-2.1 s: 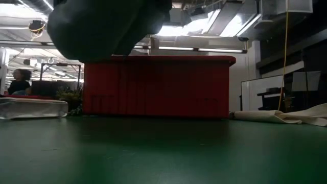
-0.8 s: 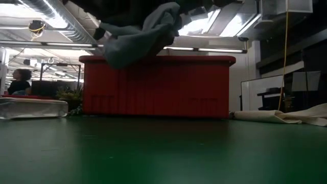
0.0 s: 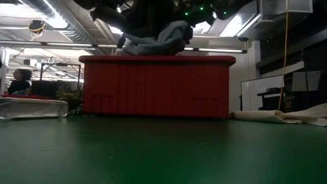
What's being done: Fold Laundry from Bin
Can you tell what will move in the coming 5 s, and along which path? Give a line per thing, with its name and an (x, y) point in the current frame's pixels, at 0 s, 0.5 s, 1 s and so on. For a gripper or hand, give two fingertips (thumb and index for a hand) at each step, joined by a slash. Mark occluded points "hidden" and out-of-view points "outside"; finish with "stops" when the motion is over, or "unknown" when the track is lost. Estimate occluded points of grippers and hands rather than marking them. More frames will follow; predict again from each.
gray-blue garment: (154, 37) (157, 44) (160, 52) (160, 63) (159, 67) hidden hidden hidden hidden hidden hidden
left gripper: (142, 36)/(144, 34) (143, 50)/(145, 48) (143, 64)/(145, 62) (139, 75)/(141, 73) (132, 78)/(137, 77) (126, 75)/(133, 74) (134, 66)/(139, 65) (141, 64)/(145, 63) (145, 68)/(148, 67) (144, 79)/(147, 78) (145, 68)/(148, 67)
right gripper: (163, 37)/(165, 34) (165, 51)/(167, 49) (168, 65)/(170, 63) (174, 76)/(176, 74) (178, 79)/(183, 79) (190, 79)/(197, 79) (196, 71)/(202, 72) (185, 64)/(189, 65) (174, 64)/(177, 65) (172, 73)/(174, 74) (164, 62)/(166, 63)

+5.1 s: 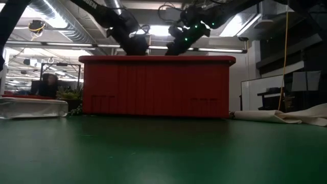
left gripper: (146, 65)/(148, 64) (146, 74)/(149, 73) (148, 85)/(151, 84) (148, 84)/(150, 83) (147, 84)/(150, 83) (147, 81)/(149, 80) (148, 66)/(151, 65) (149, 67)/(151, 66) (148, 57)/(150, 56) (133, 12)/(135, 10) outside
right gripper: (161, 59)/(164, 60) (169, 72)/(171, 73) (173, 84)/(175, 85) (173, 84)/(175, 85) (173, 84)/(176, 85) (174, 81)/(177, 82) (178, 67)/(180, 68) (178, 70)/(180, 71) (176, 63)/(178, 64) (180, 22)/(183, 24) outside
human hand: outside outside (258, 22)/(313, 48) (259, 26)/(312, 48) (259, 30)/(311, 49) (259, 25)/(306, 41) outside outside outside outside outside

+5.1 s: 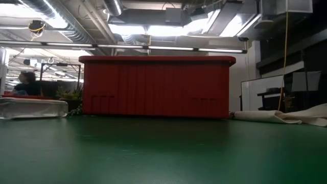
left gripper: outside (45, 3)/(48, 1) (83, 20)/(83, 18) (76, 15)/(76, 12) (87, 37)/(88, 35) (90, 58)/(90, 56) (90, 58)/(90, 56) (90, 55)/(90, 53) (88, 44)/(89, 42) stops
right gripper: outside (241, 24)/(242, 22) (251, 62)/(251, 60) (252, 62)/(252, 59) (252, 62)/(252, 59) (252, 62)/(252, 59) (253, 57)/(253, 55) (253, 49)/(254, 47) stops

